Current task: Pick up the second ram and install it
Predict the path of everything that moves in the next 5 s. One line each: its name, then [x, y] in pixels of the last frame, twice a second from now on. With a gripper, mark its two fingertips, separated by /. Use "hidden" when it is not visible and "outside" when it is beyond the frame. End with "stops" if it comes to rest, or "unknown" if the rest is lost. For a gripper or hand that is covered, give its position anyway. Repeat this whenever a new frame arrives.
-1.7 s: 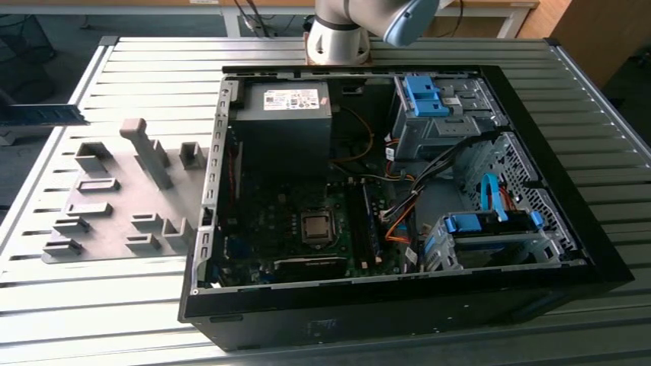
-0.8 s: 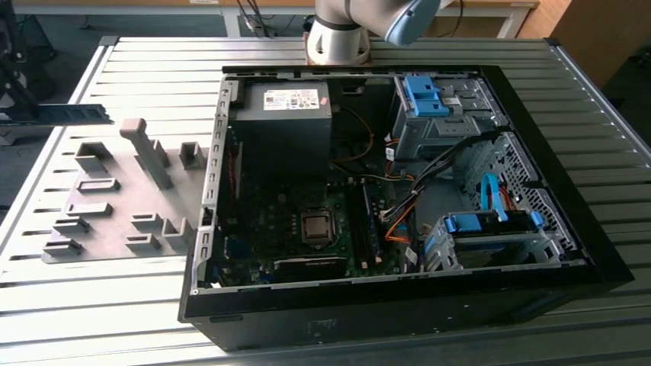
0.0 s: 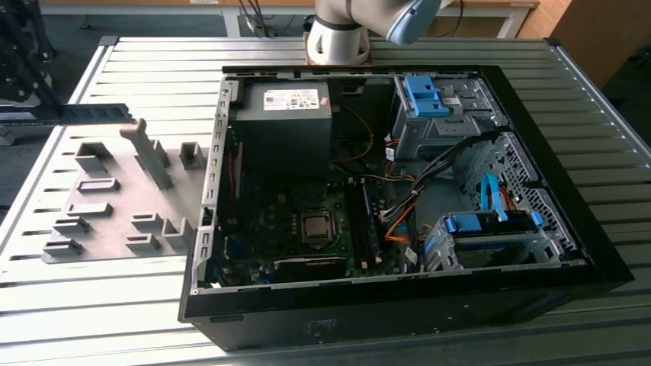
blue RAM stick: [57, 114] [73, 114] [88, 114] [97, 114] [105, 113] [113, 113] [122, 113] [129, 113] [135, 113] [140, 113] [143, 113]
gripper: [54, 130]/[52, 133] [68, 129]/[67, 132] [84, 129]/[83, 132] [97, 128]/[96, 131] [106, 128]/[105, 131] [113, 128]/[112, 131] [118, 128]/[117, 130] [124, 127]/[123, 130] [129, 127]/[128, 130] [134, 127]/[133, 130] [138, 127]/[137, 129]

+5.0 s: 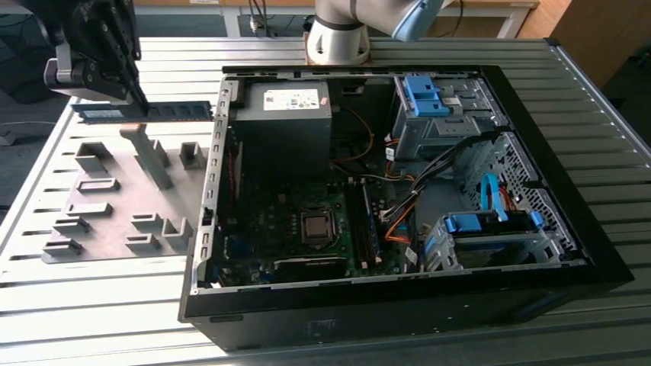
blue RAM stick: [143, 113] [147, 113] [148, 113] [148, 113] [151, 113] [162, 112] [175, 112] [190, 111] [204, 111] [219, 110] [238, 110]
gripper: [138, 127]/[137, 129] [141, 127]/[140, 129] [143, 127]/[142, 129] [144, 127]/[143, 129] [144, 126]/[143, 129] [154, 126]/[153, 129] [167, 126]/[166, 128] [179, 125]/[179, 128] [197, 124]/[197, 127] [208, 124]/[208, 127] [230, 123]/[229, 126]

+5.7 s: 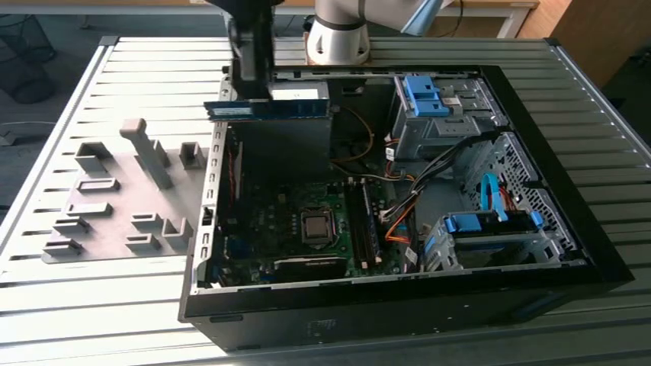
blue RAM stick: [267, 110] [285, 110] [303, 110] [305, 110] [317, 111] [322, 111] stops
gripper: [260, 123]/[260, 126] [281, 123]/[281, 125] [296, 123]/[296, 125] [297, 123]/[297, 125] [314, 123]/[314, 125] stops

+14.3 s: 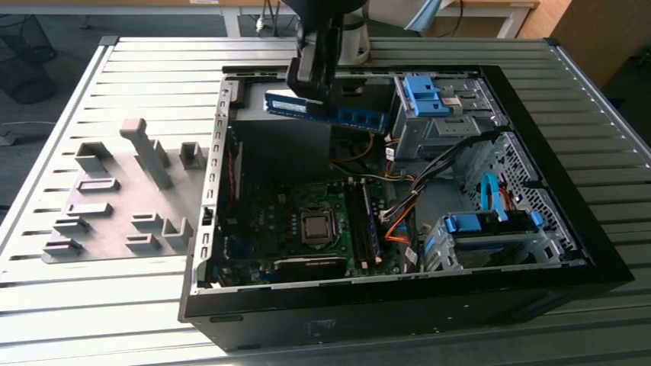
blue RAM stick: [325, 113] [326, 114] [327, 116] [327, 117] [327, 118] [328, 120] [328, 120] [328, 121] [328, 123] stops

